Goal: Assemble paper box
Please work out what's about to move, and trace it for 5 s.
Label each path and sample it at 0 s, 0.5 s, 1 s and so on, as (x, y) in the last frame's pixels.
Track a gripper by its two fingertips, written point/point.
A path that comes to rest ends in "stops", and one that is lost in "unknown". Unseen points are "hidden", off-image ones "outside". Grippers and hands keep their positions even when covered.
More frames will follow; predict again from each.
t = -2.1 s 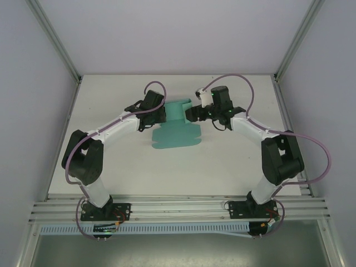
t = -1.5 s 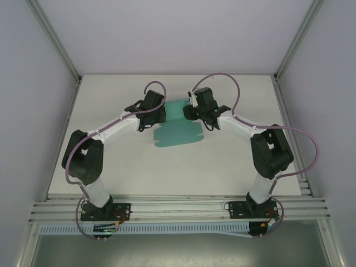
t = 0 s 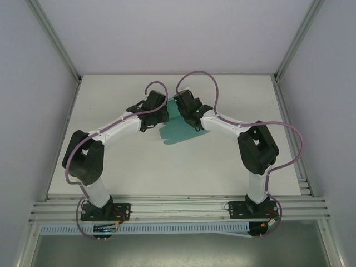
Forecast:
robot's right gripper: (192, 103)/(193, 102) (193, 106)/(194, 106) (189, 103)/(194, 103) (186, 104)/(191, 103) (185, 104)/(190, 104) (191, 105)/(192, 104) (197, 103)/(198, 103) (193, 103)/(194, 103) (192, 98)/(193, 97) (194, 99)/(196, 99) (187, 104)/(200, 101)

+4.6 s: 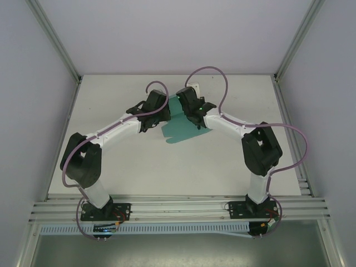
teal paper box: (184, 118) (183, 121) (182, 124) (180, 131) (168, 146) (164, 144) (171, 143) (171, 142) (170, 141) (173, 136) (177, 130)
robot's left gripper: (163, 110)/(164, 110) (163, 111)/(163, 111) (163, 111)/(163, 111) (167, 113)/(167, 113) (168, 127)/(168, 127) (162, 129)/(163, 130) (165, 124)/(168, 132) (171, 109)/(179, 125) (127, 94)/(146, 95) (121, 118)/(140, 116) (113, 114)/(133, 111)
robot's right gripper: (194, 99)/(196, 99) (187, 104)/(200, 101) (195, 101)/(215, 99) (226, 105)/(247, 111) (227, 115)/(248, 120) (228, 120)/(249, 124) (227, 123)/(248, 127) (217, 126)/(237, 125) (176, 117)/(186, 106) (167, 129)/(170, 119) (173, 125)/(173, 124)

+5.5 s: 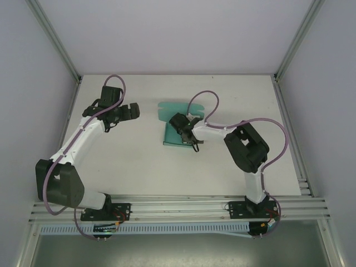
teal paper box: (180, 123) (180, 123) (180, 122) (180, 122) (181, 121) (180, 113) (181, 108) (181, 112) (179, 117) (178, 121) (176, 123)
robot's left gripper: (114, 112)/(134, 109) (137, 109)/(153, 115) (154, 99)/(162, 108) (163, 107)/(166, 114) (164, 110)/(164, 110) (166, 98)/(166, 98) (168, 97)/(169, 97) (169, 99)/(169, 99) (168, 104)/(168, 104) (166, 113)/(167, 113) (158, 135)/(169, 135)
robot's right gripper: (193, 135)/(194, 135) (188, 129)/(204, 129) (194, 112)/(211, 102) (194, 114)/(201, 107) (199, 112)/(199, 112) (198, 105)/(198, 105) (195, 103)/(195, 103) (193, 105)/(193, 105) (192, 112)/(192, 112) (193, 120)/(193, 120) (192, 128)/(192, 128)

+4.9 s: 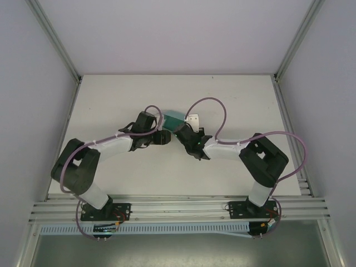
teal paper box: (176, 123) (180, 124) (179, 122) (176, 127) (173, 133) (174, 135) (177, 136) (180, 138) (177, 141) (180, 135) (186, 125)
robot's left gripper: (159, 135)/(169, 135) (148, 112)/(167, 112) (155, 105)/(171, 105) (168, 114)/(176, 115) (165, 120)/(172, 120) (164, 122)/(171, 123) (162, 127)/(170, 127) (164, 129)/(166, 129) (164, 130)/(164, 130) (163, 130)/(163, 130) (163, 95)/(176, 104)
robot's right gripper: (192, 127)/(192, 127) (193, 131)/(193, 131) (190, 133)/(190, 133) (189, 145)/(200, 139) (194, 125)/(214, 122) (184, 131)/(200, 130) (187, 132)/(197, 133) (191, 130)/(203, 133) (192, 130)/(203, 135) (184, 132)/(189, 135) (192, 121)/(195, 125)

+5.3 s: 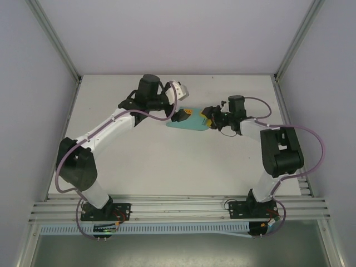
teal paper box: (190, 119) (197, 118) (193, 118) (193, 120) (193, 122) (194, 121) (192, 121) (185, 121) (178, 132) (175, 136) (176, 134)
robot's left gripper: (183, 90)/(191, 109) (184, 114)/(186, 134) (182, 107)/(185, 127) (186, 112)/(186, 128) (186, 113)/(185, 130) (184, 116)/(184, 127) (184, 117)/(183, 124) (176, 116)/(175, 124) (171, 132)/(170, 139) (171, 131)/(171, 138) (172, 130)/(172, 136)
robot's right gripper: (201, 113)/(203, 118) (208, 113)/(211, 119) (204, 114)/(206, 121) (200, 118)/(202, 125) (199, 119)/(201, 126) (198, 117)/(201, 123) (196, 116)/(200, 128) (221, 101)/(232, 110) (196, 125)/(206, 119) (189, 124)/(194, 120) (193, 124)/(193, 124)

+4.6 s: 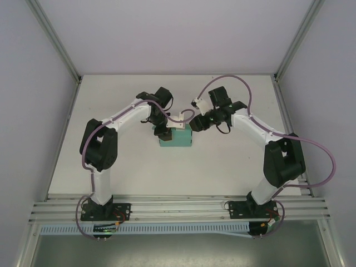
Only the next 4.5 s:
robot's left gripper: (172, 131)/(171, 137) (172, 130)/(172, 136) (172, 128)/(173, 135) (172, 127)/(173, 135) (172, 122)/(175, 135) (161, 112)/(170, 125) (146, 120)/(154, 127) (149, 125)/(153, 129) (152, 127)/(153, 127) (152, 126)/(152, 126)
robot's right gripper: (190, 124)/(194, 121) (192, 124)/(192, 124) (190, 121)/(191, 121) (191, 125)/(191, 125) (190, 125)/(190, 125) (187, 125)/(188, 125) (186, 126)/(186, 126) stops

